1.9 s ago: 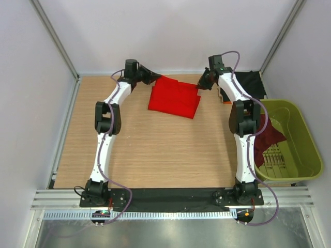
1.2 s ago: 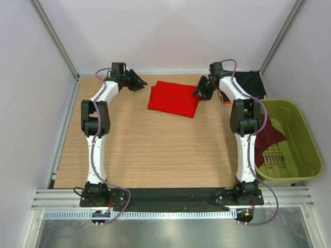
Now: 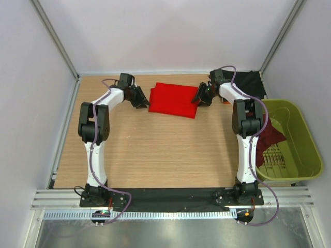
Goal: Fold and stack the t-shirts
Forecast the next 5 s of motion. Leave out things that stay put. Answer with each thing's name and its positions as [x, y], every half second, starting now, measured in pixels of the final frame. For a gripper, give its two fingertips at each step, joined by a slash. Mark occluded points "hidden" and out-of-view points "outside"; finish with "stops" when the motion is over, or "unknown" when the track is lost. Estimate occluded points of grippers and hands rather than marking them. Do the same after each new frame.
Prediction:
bright red folded t-shirt: [174, 100] [174, 100] [174, 100] [174, 100] [174, 103] [174, 115] [171, 120] [171, 120] [170, 120] [174, 119] [194, 109]
robot's left gripper: [148, 107]/[150, 105] [150, 112]/[152, 111] [148, 113]/[152, 111] [150, 112]/[150, 112] [148, 113]/[148, 113] [144, 119]/[144, 119] [138, 121]/[142, 119] [148, 124]/[152, 123] [148, 127]/[151, 126] [143, 123]/[147, 122] [133, 135]/[138, 133]
robot's right gripper: [193, 102]/[198, 106] [194, 105]/[199, 108] [191, 107]/[197, 110] [194, 113]/[194, 113] [194, 117]/[194, 117] [197, 130]/[197, 130] [194, 121]/[204, 126] [188, 118]/[199, 125] [188, 117]/[198, 123] [193, 121]/[193, 121] [210, 97]/[210, 97]

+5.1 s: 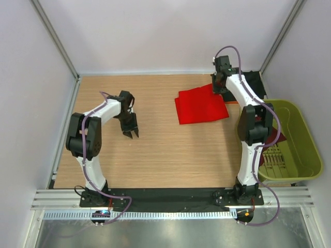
bright red folded t-shirt: [201, 105] [223, 91] [232, 84] [234, 82] [236, 79] [238, 79] [240, 78] [238, 80] [237, 81] stops
robot's left gripper: [133, 137]/[138, 136] [135, 136]/[140, 134] [140, 138]/[144, 137] [141, 141]/[145, 140] [142, 142]/[146, 141] [143, 141]/[146, 140] [143, 141]/[146, 140] [144, 134]/[148, 132] [142, 135]/[146, 133] [142, 134]/[146, 133] [144, 118]/[148, 116]
robot's right gripper: [218, 94]/[218, 94] [235, 76]/[235, 76] [247, 70]/[247, 70] [251, 64]/[251, 64] [252, 65]/[252, 65] [257, 66]/[257, 66] [260, 65]/[260, 65] [258, 68]/[267, 72] [234, 75]/[237, 76] [227, 92]/[228, 92] [225, 87]/[230, 89]

